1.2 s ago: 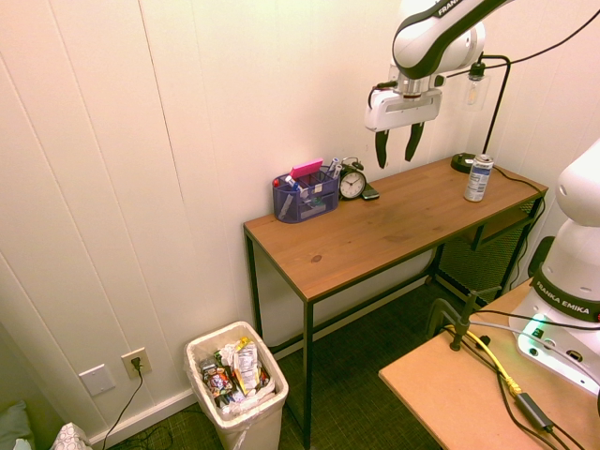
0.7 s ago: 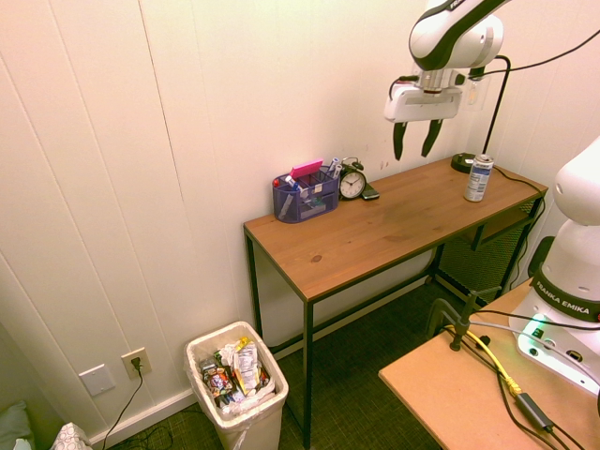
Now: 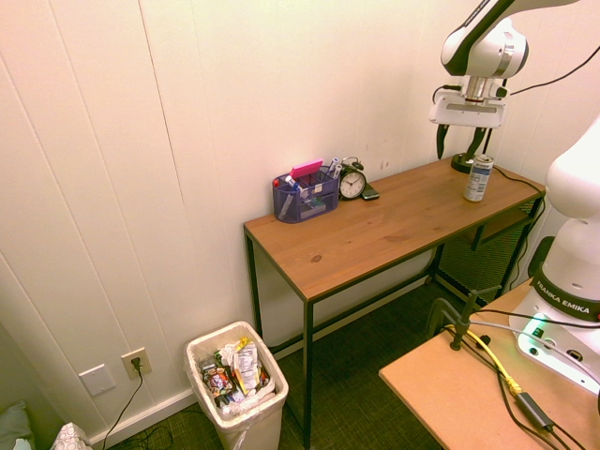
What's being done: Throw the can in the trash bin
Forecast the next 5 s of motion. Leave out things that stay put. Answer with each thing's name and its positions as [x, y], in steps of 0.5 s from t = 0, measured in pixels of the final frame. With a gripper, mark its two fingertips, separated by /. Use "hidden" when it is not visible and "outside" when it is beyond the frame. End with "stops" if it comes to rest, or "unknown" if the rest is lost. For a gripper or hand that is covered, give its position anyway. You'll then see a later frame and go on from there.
silver and blue drink can: [479, 178] [479, 178] [479, 178] [476, 178] [471, 178] [455, 169] [373, 168] [289, 197] [236, 228] [239, 297] [247, 368]
robot gripper: [440, 158]/[467, 161] [450, 163]/[478, 166] [461, 168]/[488, 171] [463, 167]/[489, 171] [462, 165]/[484, 168] [448, 157]/[469, 157] [363, 157]/[387, 154] [276, 189]/[301, 184] [222, 221]/[247, 214] [216, 235]/[243, 227] [212, 234]/[244, 225]

